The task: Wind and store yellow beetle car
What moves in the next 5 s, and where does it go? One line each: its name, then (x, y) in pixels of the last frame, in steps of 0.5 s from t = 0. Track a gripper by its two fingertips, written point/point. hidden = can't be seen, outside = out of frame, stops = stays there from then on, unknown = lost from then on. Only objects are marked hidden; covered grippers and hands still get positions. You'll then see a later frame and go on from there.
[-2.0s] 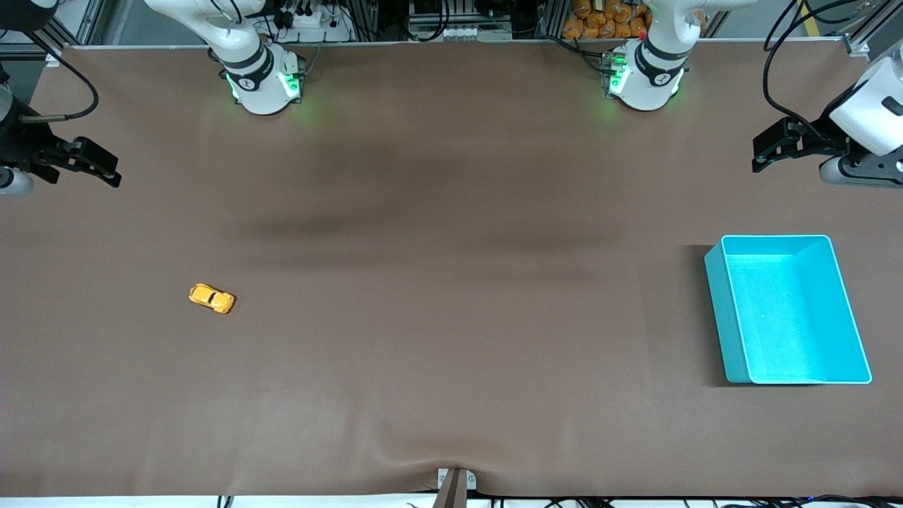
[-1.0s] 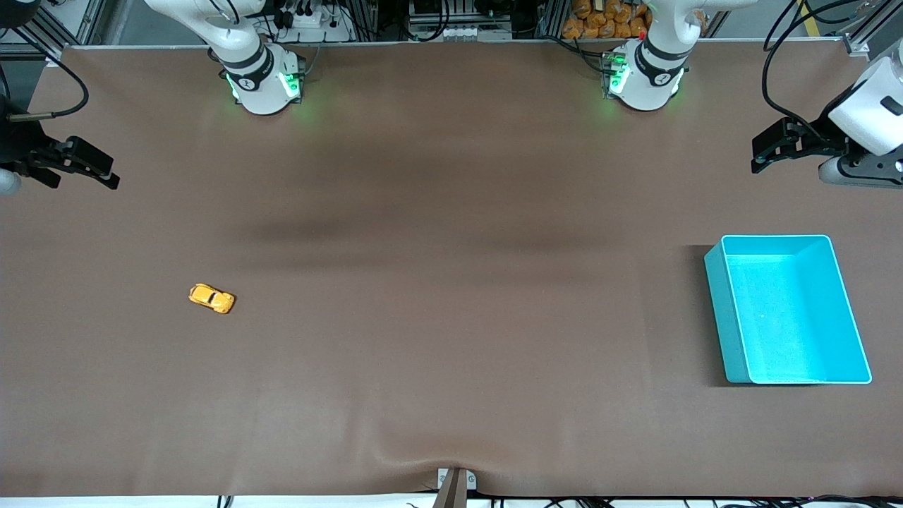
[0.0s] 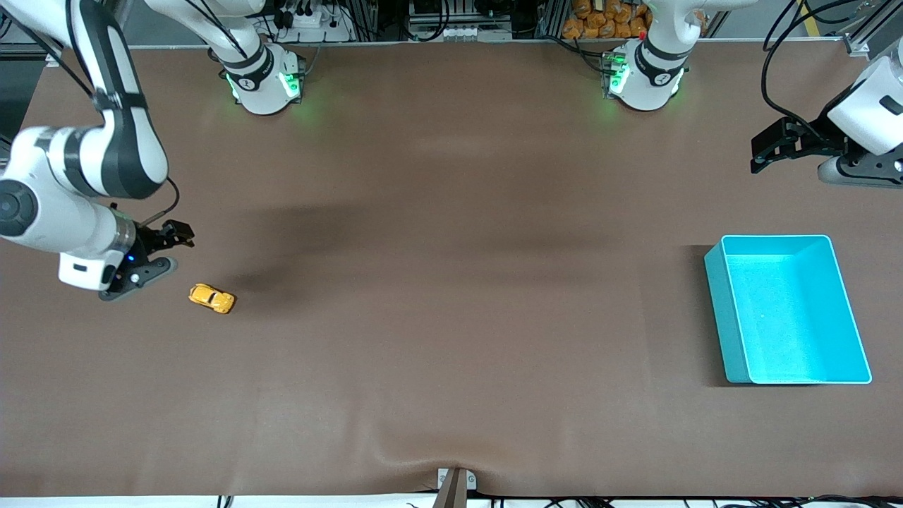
yellow beetle toy car: (212, 298) (212, 298) (212, 298) (212, 298) (212, 298) (213, 298) (220, 299) (237, 298) (235, 296) (230, 295) (214, 294)
robot's right gripper: (149, 263)/(189, 242) (160, 295)/(188, 264) (190, 304)/(210, 270) (196, 308)/(212, 275) (194, 305)/(208, 276) (198, 304)/(209, 281) (206, 304)/(211, 289) (229, 305)/(229, 289) (229, 302)/(230, 287) (220, 302)/(222, 287) (201, 301)/(203, 285)

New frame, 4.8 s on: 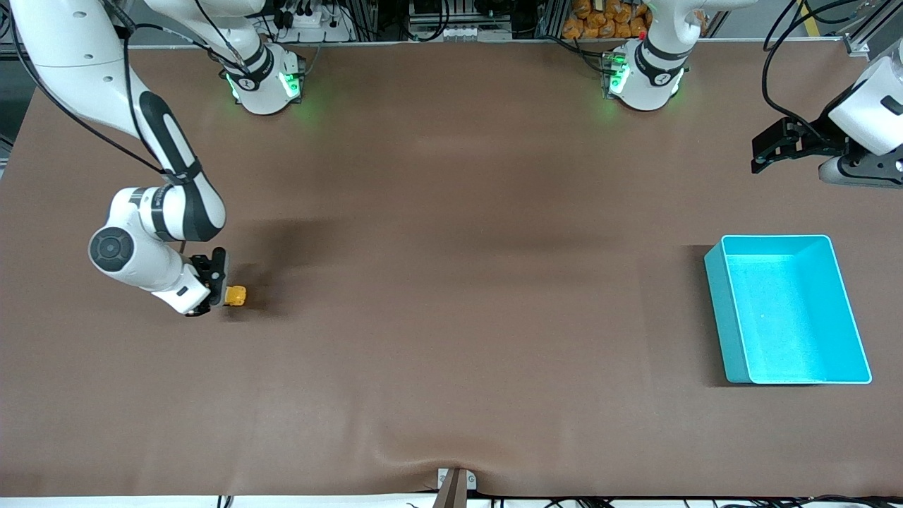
yellow beetle toy car: (224, 295) (203, 293) (181, 291) (163, 289) (161, 289) (231, 295) (415, 308) (654, 315) (676, 313) stops
robot's left gripper: (756, 168)/(817, 173) (757, 168)/(818, 173) (757, 168)/(818, 173) (757, 168)/(818, 173) (757, 168)/(818, 173) (756, 168)/(818, 173) (756, 168)/(818, 173) (756, 168)/(818, 173) (757, 168)/(818, 173) (774, 192)/(833, 193) (771, 261)/(823, 258)
robot's right gripper: (214, 302)/(216, 286) (191, 299)/(194, 284) (170, 297)/(173, 282) (151, 295)/(155, 279) (138, 295)/(143, 277) (124, 312)/(133, 277) (126, 322)/(135, 286) (89, 311)/(112, 269) outside/(41, 241) outside/(11, 226) outside/(40, 213)

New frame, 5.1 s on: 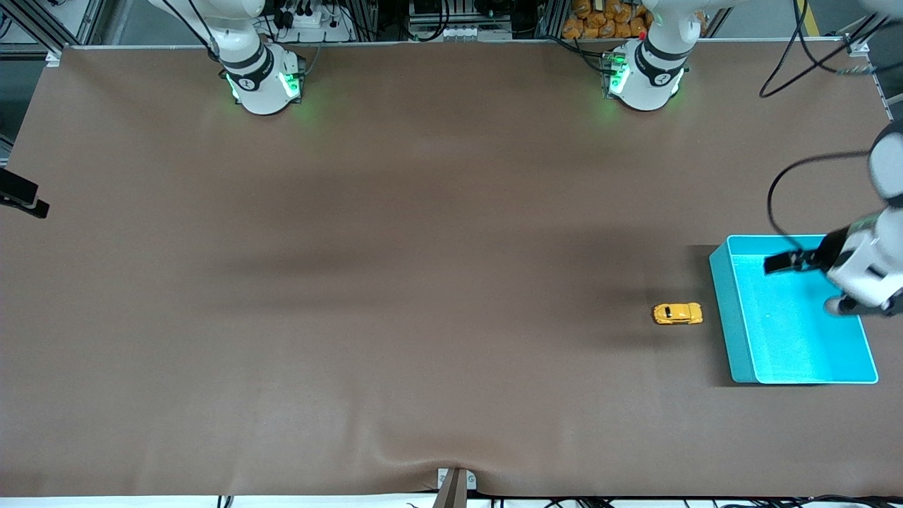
yellow beetle toy car: (677, 313) (677, 313) (677, 313) (677, 313) (677, 313) (677, 313) (695, 312) (758, 301) (819, 304) (804, 305) (791, 308)
robot's left gripper: (767, 271)/(817, 267) (740, 307)/(777, 288) (711, 317)/(733, 287) (693, 324)/(701, 288) (689, 333)/(684, 296) (675, 326)/(673, 299) (683, 323)/(684, 303) (748, 309)/(757, 289) (808, 309)/(824, 293) (789, 303)/(810, 297) (779, 302)/(800, 302)
robot's right gripper: outside/(45, 212) outside/(45, 202) (20, 190)/(77, 197) (24, 197)/(81, 204) (15, 197)/(75, 198) (19, 186)/(80, 184) (15, 170)/(76, 168) stops

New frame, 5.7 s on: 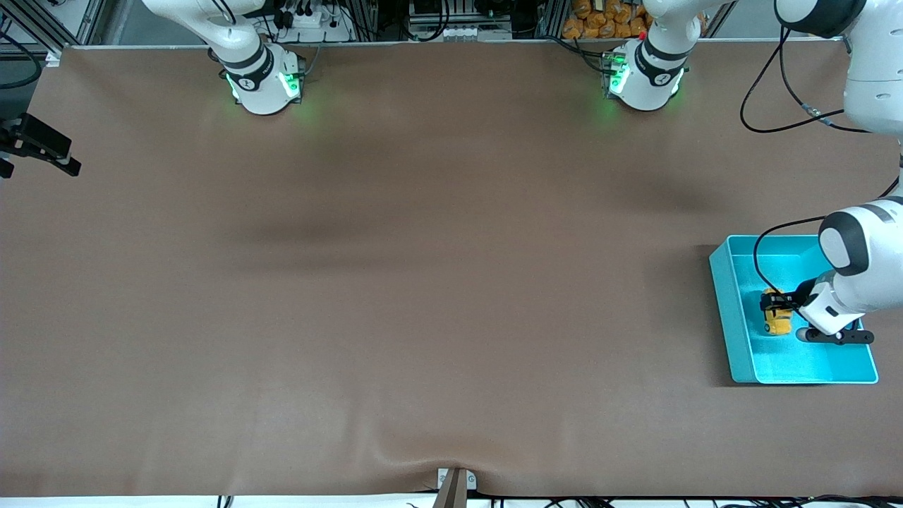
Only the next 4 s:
robot's left gripper: (764, 307)/(784, 307) (752, 310)/(783, 310) (789, 296)/(836, 296) (768, 248)/(823, 248) (762, 174)/(822, 174) (759, 150)/(820, 152) (764, 159)/(826, 162) stops

